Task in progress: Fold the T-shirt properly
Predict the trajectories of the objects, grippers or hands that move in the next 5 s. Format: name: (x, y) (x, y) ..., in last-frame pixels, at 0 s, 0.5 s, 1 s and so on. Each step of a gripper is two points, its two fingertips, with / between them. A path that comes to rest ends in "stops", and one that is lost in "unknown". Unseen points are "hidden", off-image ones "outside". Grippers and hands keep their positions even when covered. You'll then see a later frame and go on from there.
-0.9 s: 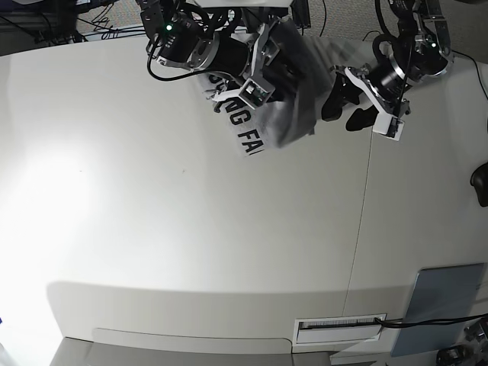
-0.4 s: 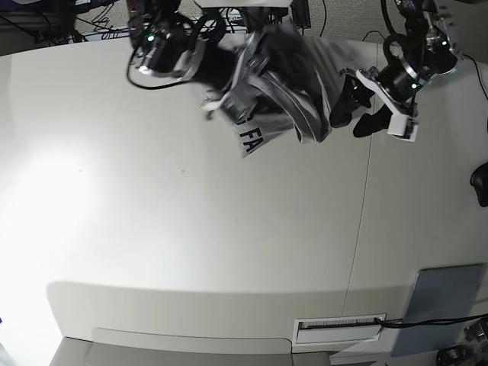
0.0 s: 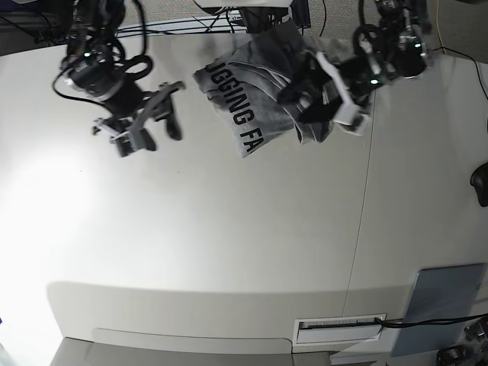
gray T-shirt with black lettering: (265, 90) (271, 87) (269, 92) (254, 102) (240, 111) (228, 119) (233, 143) (245, 156) stops
robot's left gripper: (303, 123)/(284, 107) (326, 99)/(304, 87) (330, 88)/(312, 79) (287, 146)/(271, 134) (298, 132)/(285, 121) (278, 85)/(266, 76) (288, 145)/(277, 138) (299, 199)/(288, 193) (319, 176)/(308, 167) (306, 103)/(295, 94) (290, 106)/(279, 98)
robot's right gripper: (189, 128)/(167, 138) (170, 126)/(149, 138) (170, 126)/(149, 137) (165, 126)/(143, 137) (165, 134)/(144, 144) (181, 148)/(164, 156) (181, 134)/(164, 142) (197, 109)/(181, 117) (145, 119)/(129, 127) (173, 101)/(159, 112) (200, 100)/(186, 113)

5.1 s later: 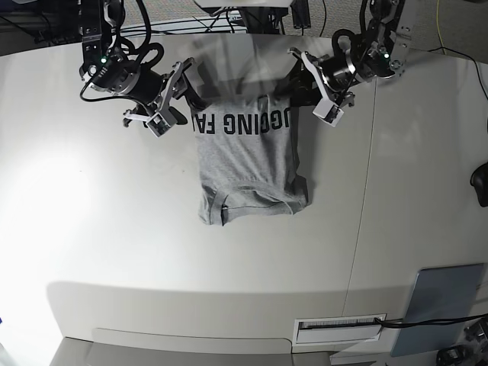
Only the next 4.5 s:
robot's left gripper: (288, 106)/(278, 98) (286, 106)/(275, 98) (298, 105)/(289, 99) (296, 104)/(286, 95) (272, 105)/(257, 93) (286, 100)/(285, 98) (302, 110)/(285, 96) (361, 83)/(360, 83) outside outside
robot's right gripper: (202, 101)/(188, 114) (202, 103)/(191, 113) (193, 111)/(193, 112) (184, 114)/(184, 114) (184, 114)/(184, 114) (182, 114)/(182, 114) (180, 114)/(180, 115) (109, 71)/(108, 71) outside outside

